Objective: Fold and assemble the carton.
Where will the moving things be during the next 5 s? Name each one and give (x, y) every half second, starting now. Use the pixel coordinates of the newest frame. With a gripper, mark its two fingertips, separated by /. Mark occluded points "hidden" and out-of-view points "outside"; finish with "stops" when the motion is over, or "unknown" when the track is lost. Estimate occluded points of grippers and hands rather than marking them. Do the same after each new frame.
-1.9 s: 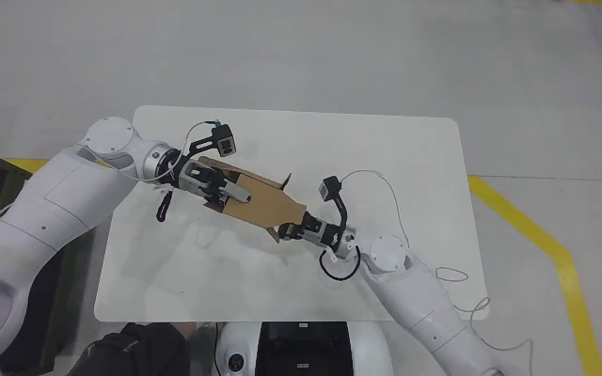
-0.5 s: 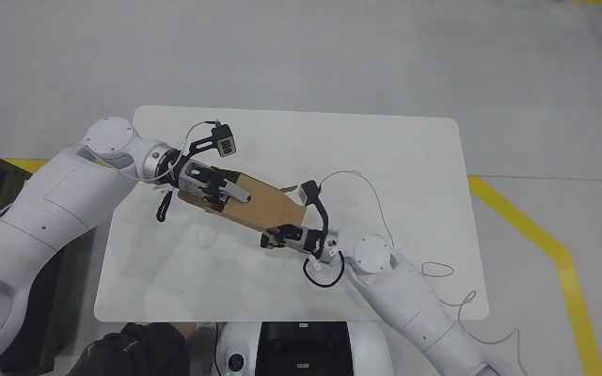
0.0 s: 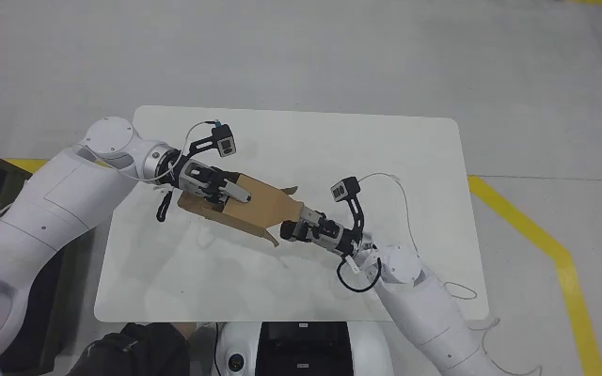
robot's right gripper: (298, 209)/(280, 223) (298, 245)/(263, 261) (317, 231)/(272, 243) (302, 219)/(261, 231) (307, 213)/(264, 225) (347, 181)/(301, 192) (334, 163)/(292, 183) (338, 182)/(290, 203) (332, 183)/(284, 210) (335, 183)/(285, 206) (322, 194)/(277, 211)

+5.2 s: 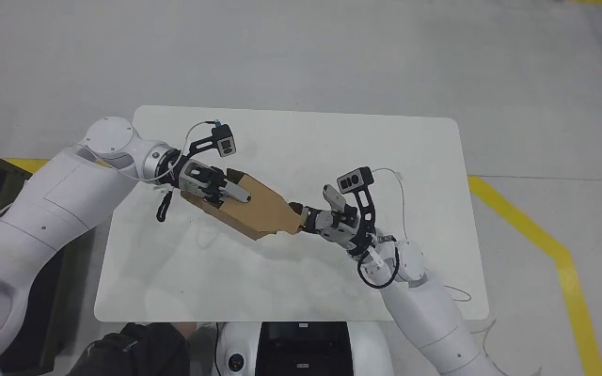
robot's right gripper: (329, 189)/(281, 211) (325, 196)/(277, 220) (313, 205)/(269, 221) (313, 202)/(267, 210) (313, 206)/(265, 211) (329, 212)/(284, 211) (347, 215)/(321, 184) (329, 216)/(321, 176) (291, 224)/(313, 172) (276, 227)/(306, 178) (273, 227)/(304, 178)

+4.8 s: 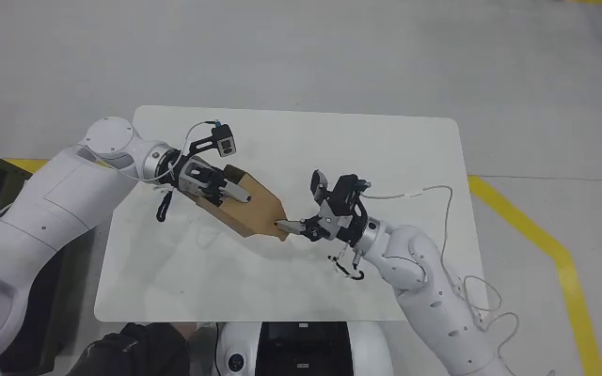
brown cardboard carton: (240, 201) (239, 202) (238, 202) (238, 202) (238, 202) (239, 202) (239, 202) (246, 197) (252, 193) (257, 199) (262, 203)
robot's left gripper: (251, 200)/(251, 200) (251, 200)/(251, 200) (251, 200)/(251, 200) (251, 200)/(251, 200) (251, 200)/(251, 200) (251, 200)/(251, 200) (251, 200)/(251, 200) (251, 200)/(251, 200) (270, 189)/(270, 189) (274, 192)/(275, 192) (280, 201)/(281, 201)
robot's right gripper: (276, 227)/(307, 178) (267, 226)/(299, 176) (269, 227)/(305, 176) (263, 225)/(300, 174) (260, 224)/(297, 173) (261, 222)/(299, 172) (279, 230)/(316, 179) (289, 249)/(311, 189) (296, 243)/(319, 185) (300, 245)/(325, 188) (306, 243)/(331, 188)

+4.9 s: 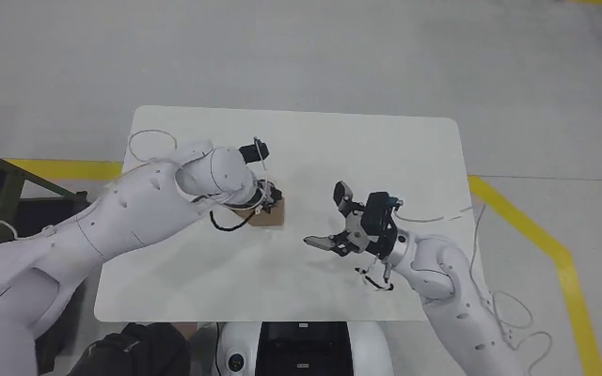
brown cardboard carton: (261, 204) (269, 199) (270, 199) (270, 199) (270, 199) (270, 199) (270, 199) (270, 200) (268, 205) (270, 205) (287, 192)
robot's left gripper: (277, 203)/(278, 203) (272, 196)/(314, 189) (277, 173)/(317, 149) (239, 134)/(267, 122) (195, 131)/(233, 140) (191, 131)/(231, 142) (176, 130)/(209, 167) (168, 126)/(198, 166) stops
robot's right gripper: (305, 244)/(330, 188) (306, 241)/(332, 187) (300, 246)/(327, 190) (289, 250)/(315, 195) (269, 254)/(297, 202) (248, 245)/(283, 201) (232, 241)/(271, 195) (232, 225)/(269, 189) (249, 203)/(250, 203) (274, 200)/(274, 200) (285, 199)/(289, 185)

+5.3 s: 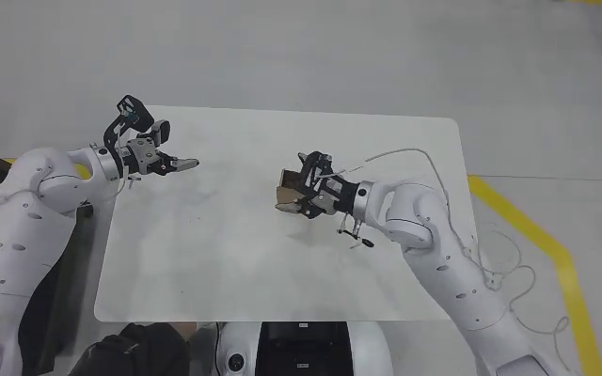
brown cardboard carton: (294, 191) (295, 191) (299, 181) (303, 172) (304, 171) (310, 174) (314, 175) (309, 176) (296, 180) (285, 185) (293, 180)
robot's right gripper: (278, 211)/(300, 161) (269, 251)/(305, 198) (268, 236)/(303, 200) (273, 198)/(317, 172) (286, 180)/(335, 163) (310, 181)/(361, 168) (308, 184)/(350, 173) (318, 176)/(332, 174) (312, 175)/(313, 175) (319, 182)/(319, 182) (318, 184)/(318, 184)

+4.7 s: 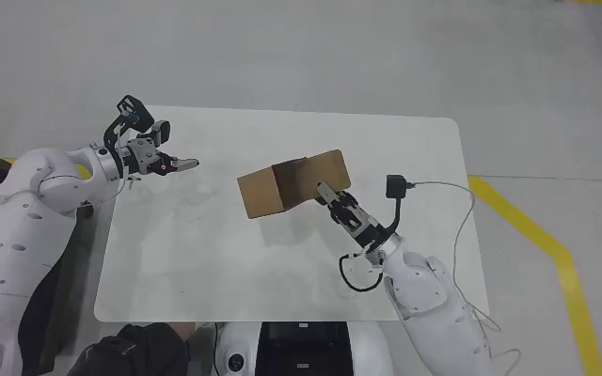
brown cardboard carton: (287, 185) (296, 176) (306, 174) (303, 179) (303, 179) (304, 180) (299, 183) (295, 182) (291, 184) (289, 185) (287, 187)
robot's left gripper: (168, 126)/(198, 166) (168, 126)/(199, 166) (204, 137)/(230, 179) (224, 153)/(241, 200) (228, 150)/(243, 199) (249, 153)/(256, 212) (253, 158)/(258, 217) (262, 163)/(267, 220) (268, 162)/(272, 217) (263, 157)/(267, 213) (265, 165)/(269, 222)
robot's right gripper: (318, 184)/(318, 183) (326, 178)/(326, 178) (334, 182)/(334, 182) (330, 189)/(330, 189) (331, 187)/(330, 188) (330, 193)/(329, 193) (325, 195)/(325, 195) (320, 194)/(320, 194) (313, 197)/(313, 197) stops

